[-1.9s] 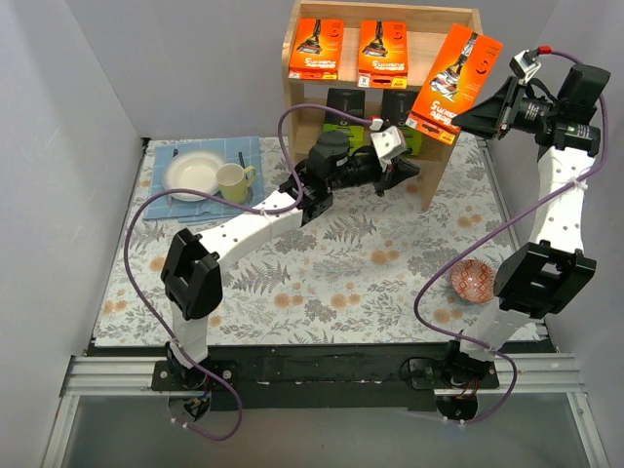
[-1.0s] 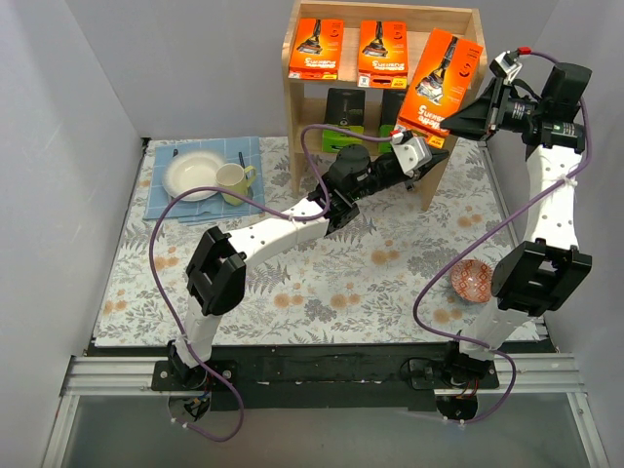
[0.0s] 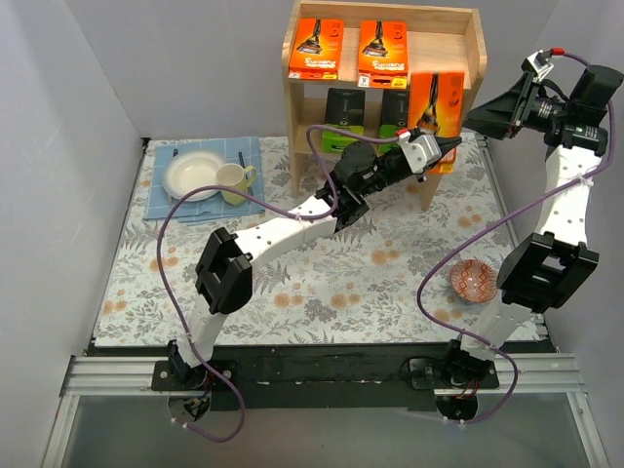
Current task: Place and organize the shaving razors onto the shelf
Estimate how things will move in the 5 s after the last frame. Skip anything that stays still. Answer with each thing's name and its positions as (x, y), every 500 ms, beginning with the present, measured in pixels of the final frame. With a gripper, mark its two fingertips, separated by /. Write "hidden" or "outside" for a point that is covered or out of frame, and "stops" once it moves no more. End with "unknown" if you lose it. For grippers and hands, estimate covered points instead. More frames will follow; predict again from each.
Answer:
orange razor box: (435, 121) (449, 243) (454, 247) (455, 249) (456, 248) (459, 247) (464, 245) (441, 260) (401, 280) stops
red patterned bowl: (474, 281) (474, 281) (474, 281) (474, 281) (474, 281) (474, 281) (474, 281) (471, 287) (469, 297) stops
robot's left gripper: (461, 139)/(462, 141) (436, 179)/(440, 193) (394, 229)/(400, 269) (396, 251)/(404, 278) (413, 248)/(423, 270) (418, 244)/(428, 265) (433, 254)/(437, 264) (410, 269)/(414, 278) (373, 288)/(375, 292) (353, 266)/(363, 276) (380, 243)/(392, 258)
robot's right gripper: (466, 113)/(463, 121) (483, 136)/(481, 144) (476, 159)/(482, 149) (509, 103)/(567, 81) (506, 136)/(553, 134) (504, 138)/(549, 136) (502, 141)/(546, 138) (497, 140)/(538, 138) (480, 152)/(514, 153) (452, 179)/(482, 174) (420, 252)/(445, 240)

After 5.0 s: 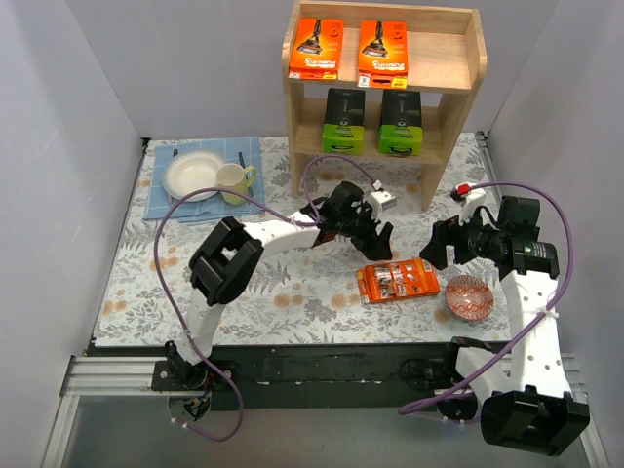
orange razor box: (398, 281) (398, 281) (355, 290) (313, 289) (313, 289) (312, 287) (316, 289) (324, 288) (326, 276) (330, 277) (332, 277)
robot's left gripper: (380, 243)/(392, 258) (376, 260)/(384, 268) (321, 275)/(331, 281) (275, 282)/(288, 280) (272, 300)/(284, 296) (272, 274)/(285, 273) (279, 285)/(290, 285) (306, 293)/(316, 294) (294, 295)/(309, 291) (308, 303)/(318, 303) (314, 306)/(320, 305)
robot's right gripper: (420, 252)/(445, 240) (420, 246)/(445, 240) (390, 258)/(410, 254) (348, 295)/(362, 290) (333, 300)/(344, 298) (336, 293)/(349, 292) (335, 288)/(348, 288) (331, 282)/(346, 283) (338, 278)/(352, 280) (341, 283)/(355, 285) (340, 285)/(353, 288)

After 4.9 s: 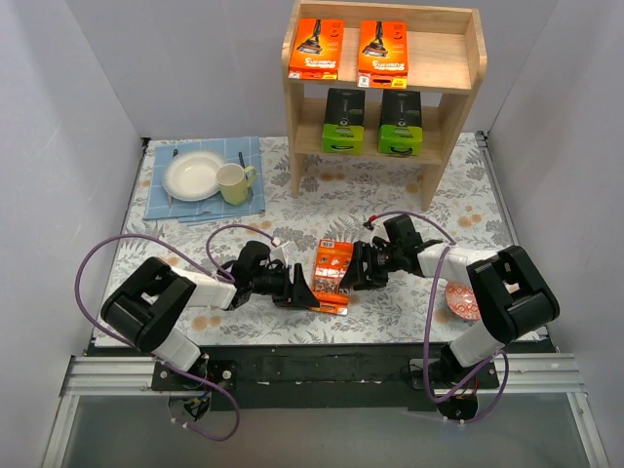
orange razor box: (331, 277) (333, 278) (331, 261) (332, 248) (359, 257) (354, 251) (358, 253) (360, 260) stops
robot's left gripper: (309, 305)/(319, 304) (320, 309)/(321, 309) (330, 265)/(331, 265) (319, 269)/(320, 270) (342, 275)/(343, 276) (342, 263)/(343, 265) (349, 270)/(349, 272) (362, 283)/(365, 295) (322, 246)/(338, 253) (338, 290)/(351, 287) (346, 284)/(358, 280)
robot's right gripper: (340, 285)/(353, 288) (340, 284)/(353, 287) (350, 274)/(369, 276) (367, 236)/(387, 245) (354, 236)/(377, 242) (368, 233)/(388, 241) (372, 266)/(378, 269) (360, 266)/(366, 269) (365, 261)/(379, 269) (363, 264)/(377, 276) (366, 252)/(376, 268)

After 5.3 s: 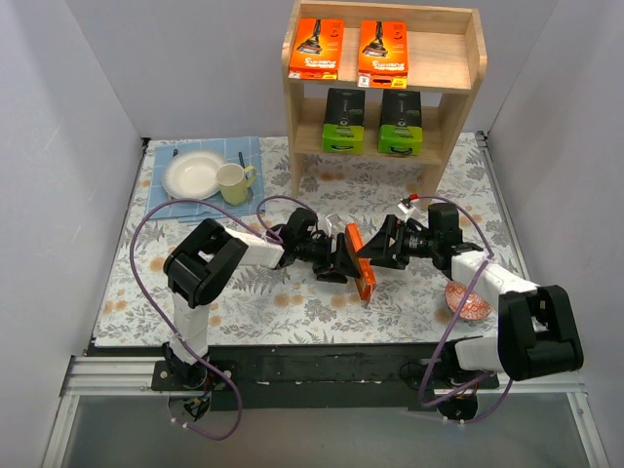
orange razor box: (360, 262) (359, 262) (358, 262) (359, 262) (360, 241) (367, 180) (410, 115) (450, 71) (450, 74) stops
robot's left gripper: (347, 281)/(359, 276) (342, 281)/(355, 278) (331, 276)/(345, 273) (326, 271)/(339, 268) (320, 270)/(333, 268) (283, 220)/(297, 222) (269, 211)/(282, 216) (355, 196)/(363, 209) (388, 199)/(397, 214) (408, 167)/(419, 183) (409, 165)/(420, 181)
robot's right gripper: (357, 253)/(370, 261) (361, 271)/(379, 272) (361, 275)/(378, 271) (360, 282)/(375, 276) (366, 276)/(372, 272) (383, 204)/(388, 201) (425, 150)/(424, 149) (465, 93)/(466, 97) (462, 93)/(462, 100) (463, 89)/(461, 105) (477, 76)/(471, 106)

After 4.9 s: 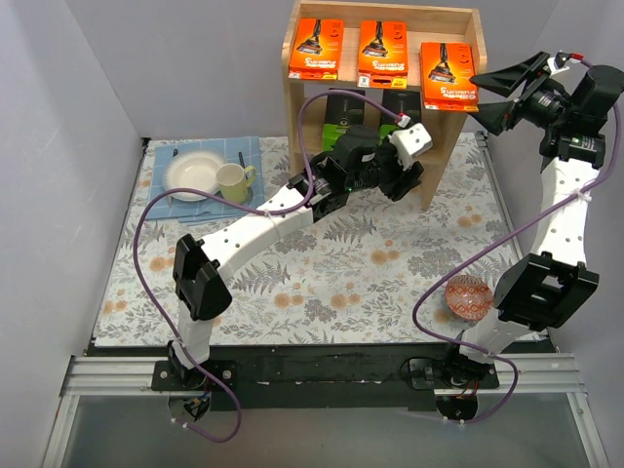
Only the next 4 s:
orange razor box: (449, 76) (449, 76) (449, 76) (448, 73) (447, 62) (447, 55) stops
robot's left gripper: (410, 164)/(421, 180) (381, 164)/(393, 182) (311, 133)/(329, 148) (281, 141)/(299, 153) (269, 145)/(287, 156) (267, 152)/(285, 163) (253, 151)/(286, 169) (234, 174)/(266, 183) (219, 184)/(252, 193)
robot's right gripper: (472, 78)/(466, 105) (477, 140)/(480, 149) (433, 127)/(433, 127) (434, 104)/(434, 104) (434, 95)/(434, 95) (438, 84)/(438, 84) (422, 115)/(445, 109) (378, 214)/(409, 200) (395, 223)/(428, 209)

